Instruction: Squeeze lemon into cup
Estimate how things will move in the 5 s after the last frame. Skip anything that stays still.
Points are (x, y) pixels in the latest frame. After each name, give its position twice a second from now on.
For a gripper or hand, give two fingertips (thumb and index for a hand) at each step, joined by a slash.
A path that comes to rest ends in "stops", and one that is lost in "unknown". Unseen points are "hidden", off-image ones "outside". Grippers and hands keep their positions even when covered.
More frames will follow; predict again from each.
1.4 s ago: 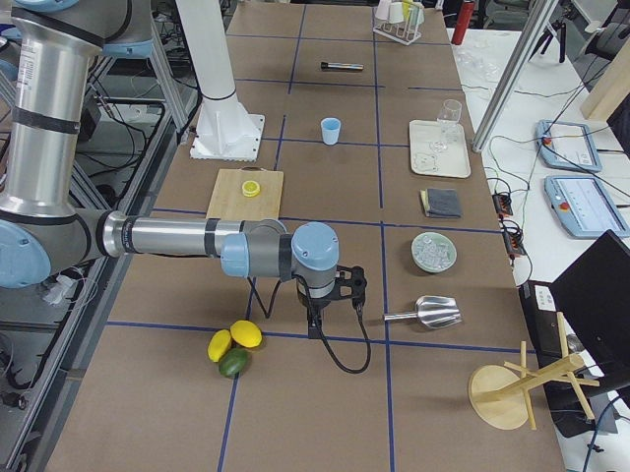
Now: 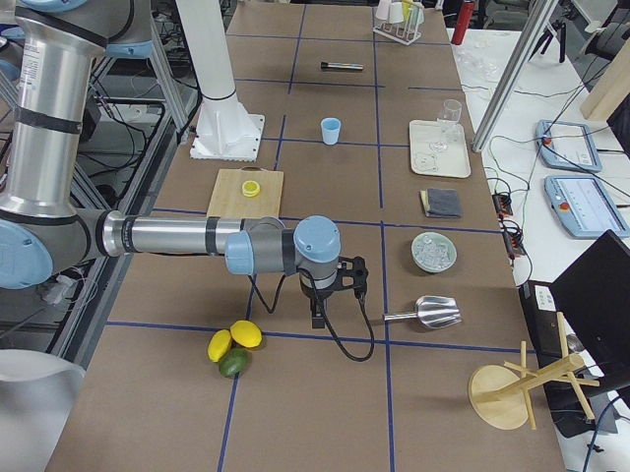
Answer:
robot's right gripper: (318, 286)/(319, 320) (321, 242)/(321, 272) (314, 193)/(310, 216) (289, 160)/(282, 179) (268, 164)/(261, 182) (260, 175)/(254, 192) (258, 178)/(251, 195) (255, 181)/(249, 197) (254, 184)/(249, 197) stops

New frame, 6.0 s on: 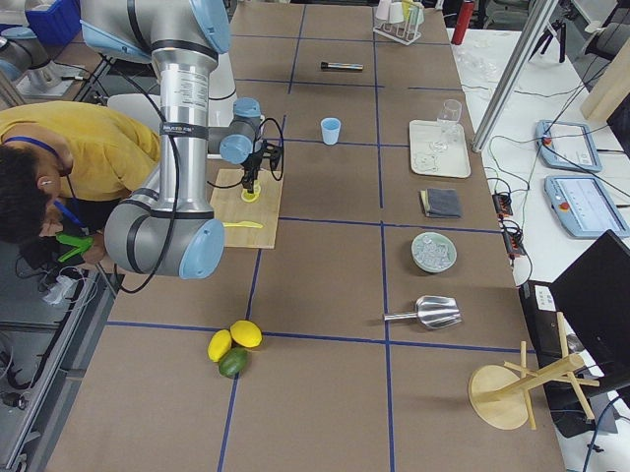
lemon slice: (253, 188) (254, 187) (263, 177) (274, 164) (296, 142) (308, 136) (321, 129) (331, 124) hidden hidden hidden
hand on the left: outside (89, 160)/(86, 170) (89, 155)/(85, 163) (89, 150)/(84, 156) (91, 153)/(84, 158) (91, 154)/(84, 160) (91, 156)/(84, 161) (93, 159)/(86, 166) (98, 174)/(92, 183) (103, 189)/(98, 199) (103, 195)/(98, 205)
hand on the right: (89, 242)/(84, 255) (97, 222)/(93, 230) (103, 211)/(100, 219) (107, 204)/(104, 211) stops
robot's left gripper: outside outside outside outside outside outside outside outside outside outside (359, 13)/(357, 20)
robot's right gripper: (254, 185)/(251, 192) (255, 184)/(251, 193) (259, 179)/(255, 188) (273, 160)/(268, 170) (296, 139)/(292, 148) (317, 123)/(312, 132) (332, 111)/(327, 122) (336, 116)/(330, 127) (334, 114)/(326, 127) (323, 123)/(314, 140) (319, 146)/(312, 165)

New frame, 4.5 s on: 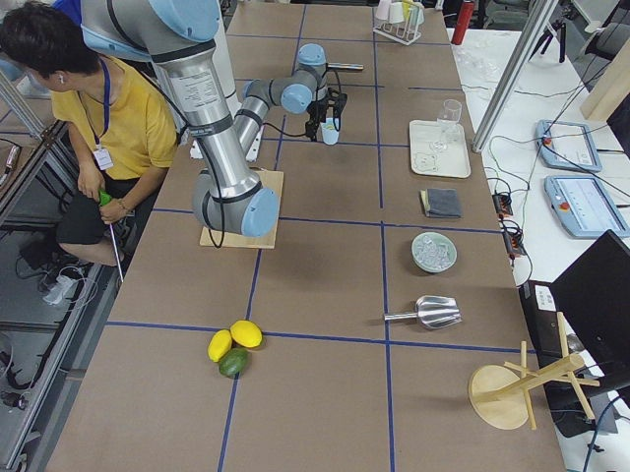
hand on the left: (103, 190)/(98, 201) (103, 196)/(98, 206) (106, 199)/(101, 209) (117, 198)/(113, 209) (128, 198)/(124, 209) (130, 199)/(124, 209) (131, 200)/(124, 208) (131, 200)/(123, 207) (129, 198)/(122, 207) stops
hand on the right: (104, 205)/(100, 211) (106, 203)/(103, 213) (109, 201)/(108, 213) (119, 201)/(118, 212) (129, 201)/(128, 211) outside outside outside outside outside (125, 197)/(124, 207)
robot's left gripper: outside (360, 15)/(358, 21) (358, 47)/(359, 55) (356, 61)/(356, 70) (354, 64)/(353, 70) (354, 66)/(353, 69) (359, 61)/(358, 63) (372, 56)/(372, 58) (375, 58)/(374, 61) (375, 45)/(373, 47) (359, 56)/(357, 58)
robot's right gripper: (322, 124)/(314, 141) (319, 148)/(312, 167) (316, 163)/(310, 182) (315, 164)/(309, 183) (315, 163)/(309, 182) (315, 163)/(309, 182) (316, 161)/(310, 180) (317, 154)/(312, 174) (321, 146)/(315, 167) stops

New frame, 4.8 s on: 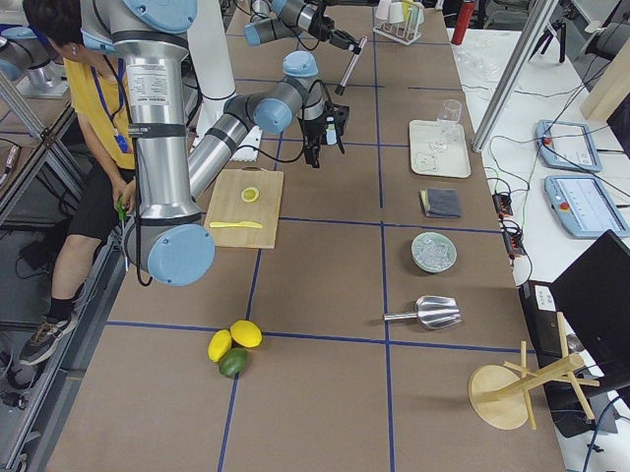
metal muddler with black tip: (351, 65) (343, 80) (336, 93) (336, 100) (335, 107) (334, 108) (333, 103) (335, 93) (348, 68) (362, 54) (363, 42)
hand on the right: (125, 197)/(124, 207) outside outside outside outside (121, 188)/(120, 198) (121, 187)/(121, 198) (119, 186)/(121, 198) (110, 183)/(118, 198) stops
robot's left gripper: (363, 50)/(361, 51) (351, 62)/(349, 65) (345, 74)/(343, 77) (344, 80)/(342, 83) (344, 89)/(342, 92) (344, 96)/(342, 100) (342, 91)/(340, 95) (343, 74)/(340, 78) (358, 49)/(355, 54) (372, 42)/(369, 47) (389, 27)/(385, 32)

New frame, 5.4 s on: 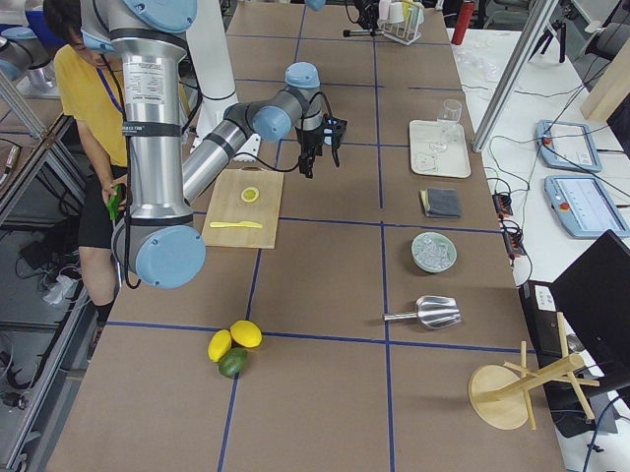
metal muddler with black tip: (362, 33) (347, 39) (344, 46) (343, 54) (342, 60) (342, 62) (341, 63) stops
hand on the right: (112, 184)/(120, 202) (112, 185)/(121, 203) (114, 186)/(122, 204) (116, 187)/(123, 204) (118, 188)/(123, 204) (119, 190)/(124, 204) (121, 191)/(124, 204) (122, 193)/(125, 205) (122, 193)/(125, 205) (122, 193)/(125, 205) outside
robot's left gripper: (377, 32)/(374, 36) (360, 41)/(359, 44) (357, 50)/(357, 53) (359, 56)/(359, 59) (353, 63)/(353, 66) (352, 65)/(352, 68) (352, 65)/(352, 69) (352, 66)/(352, 69) (352, 66)/(352, 69) (353, 65)/(352, 70) (365, 50)/(363, 56)
robot's right gripper: (318, 157)/(309, 177) (319, 163)/(310, 183) (317, 163)/(308, 183) (317, 162)/(308, 182) (317, 163)/(308, 183) (317, 163)/(308, 183) (316, 163)/(308, 183) (316, 162)/(307, 182) (316, 161)/(307, 181) (316, 161)/(307, 181) (321, 170)/(314, 190)

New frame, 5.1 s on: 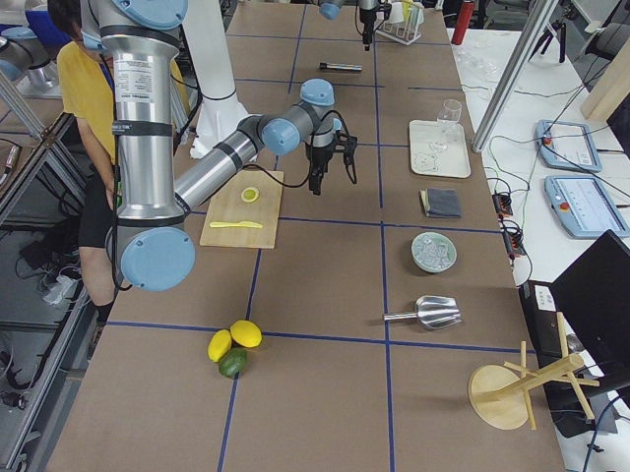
robot's left gripper: (369, 43)/(367, 50) (377, 23)/(373, 30) outside/(375, 0) outside outside outside stops
robot's right gripper: (324, 173)/(317, 194) (329, 193)/(325, 216) (337, 239)/(336, 267) (333, 283)/(333, 316) (328, 291)/(328, 325) (328, 291)/(327, 324) (327, 291)/(326, 325) (329, 291)/(328, 324) (332, 286)/(333, 318) stops

